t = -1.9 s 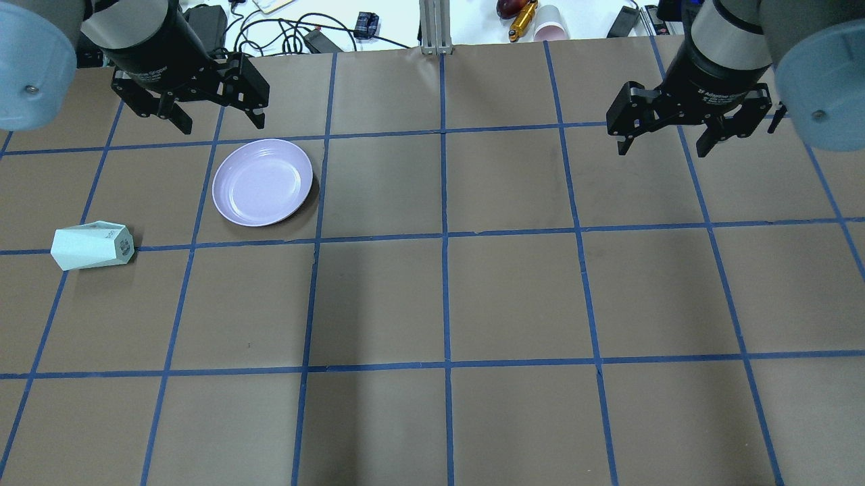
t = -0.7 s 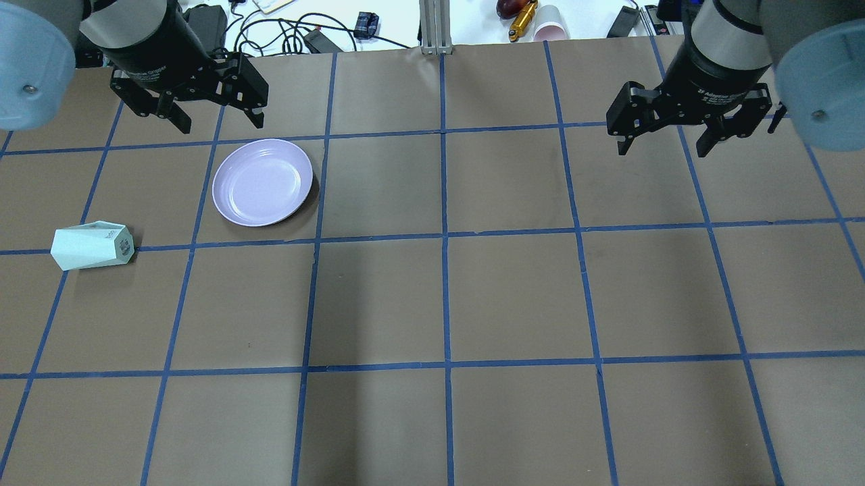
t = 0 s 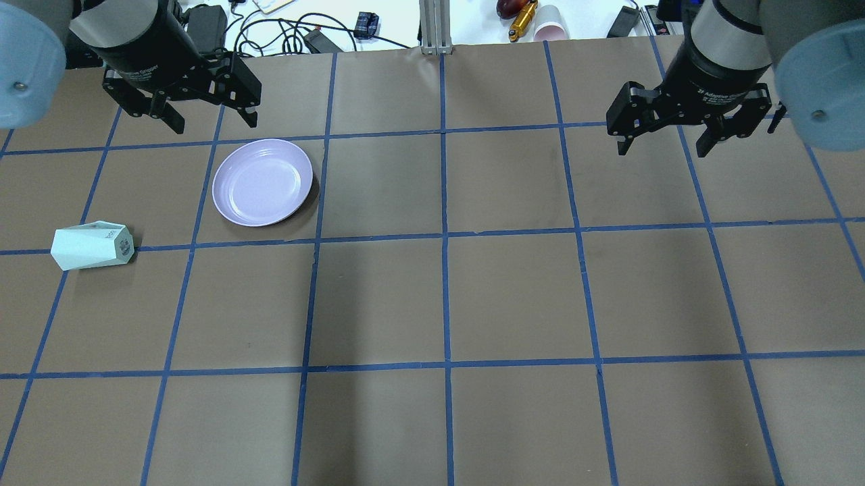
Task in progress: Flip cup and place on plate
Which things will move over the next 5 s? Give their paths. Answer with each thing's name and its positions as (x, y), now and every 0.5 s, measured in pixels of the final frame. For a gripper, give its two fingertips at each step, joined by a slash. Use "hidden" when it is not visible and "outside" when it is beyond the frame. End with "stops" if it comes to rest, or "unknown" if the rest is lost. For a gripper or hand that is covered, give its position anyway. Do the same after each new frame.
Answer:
left gripper: (181, 131)/(254, 126) (180, 132)/(253, 126) (172, 132)/(245, 124) (111, 140)/(182, 134) (60, 159)/(113, 151) (22, 183)/(48, 172) (0, 197)/(11, 184) outside outside outside (5, 248)/(7, 225)

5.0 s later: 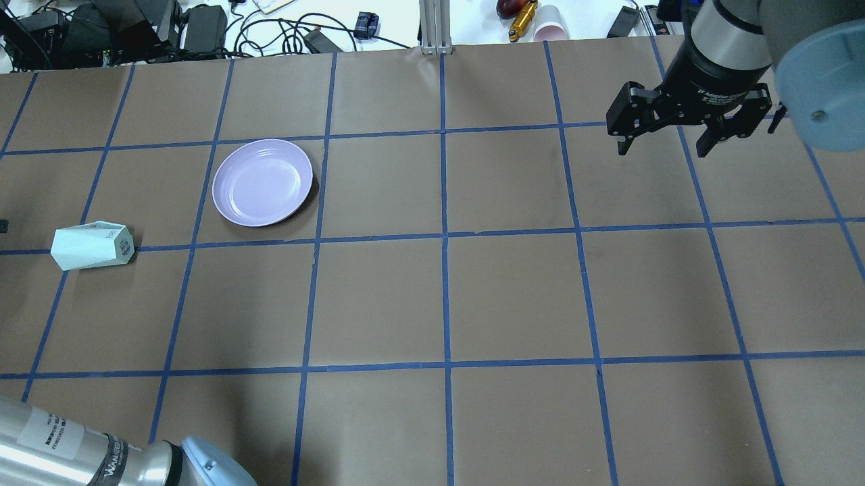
mint green faceted cup: (92, 246) (92, 246) (92, 246) (92, 246) (92, 246) (92, 246) (92, 246) (93, 244) (86, 237) (78, 230) (86, 210)
left gripper: (5, 248)/(7, 225) (24, 247)/(22, 224) (43, 246)/(38, 223) (58, 245)/(52, 223) (68, 244)/(64, 223) (78, 243)/(77, 223) (84, 239)/(83, 226) (89, 237)/(89, 231) (87, 234)/(85, 227) (80, 226)/(80, 219) (88, 206)/(89, 200)

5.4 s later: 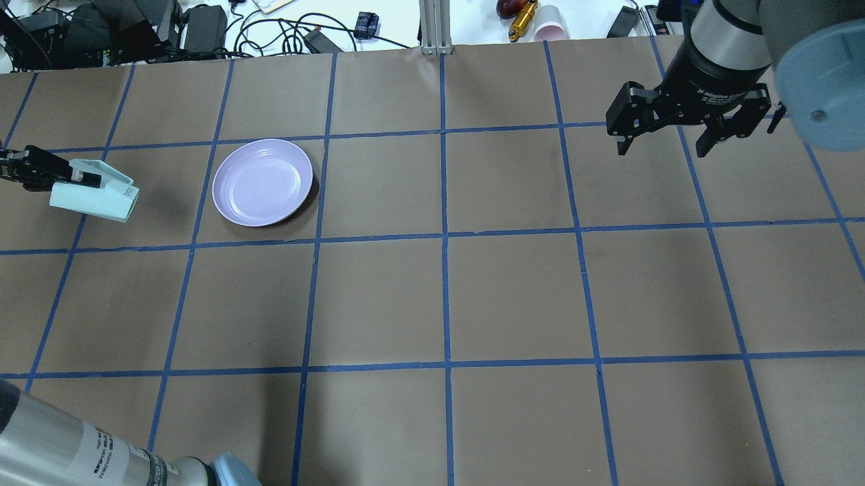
mint green faceted cup: (95, 190) (109, 183) (139, 171) (171, 158) (202, 146) (222, 148) (238, 158) (250, 170) stops
left gripper: (99, 186)/(100, 181) (117, 179)/(119, 174) (150, 168)/(154, 163) (185, 156)/(190, 153) (218, 146)/(225, 144) (238, 151)/(245, 150) (253, 161)/(260, 159) (264, 172)/(270, 171) (269, 182)/(275, 181) (266, 187)/(278, 187) (251, 189)/(287, 191)

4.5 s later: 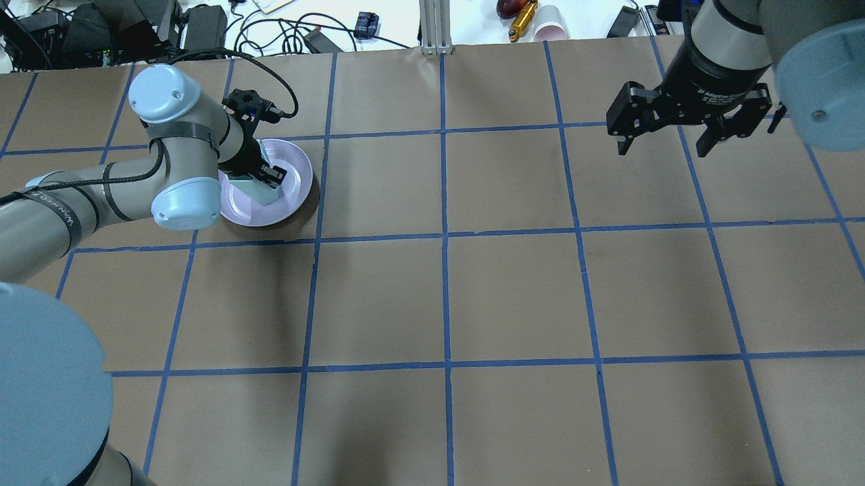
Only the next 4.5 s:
left gripper: (268, 186)/(277, 186) (252, 189)/(286, 190) (240, 189)/(288, 189) (227, 157)/(278, 161) (209, 138)/(264, 143) (175, 138)/(240, 133) (180, 145)/(254, 145) (187, 144)/(261, 147) (190, 136)/(263, 134) (180, 132)/(253, 130)

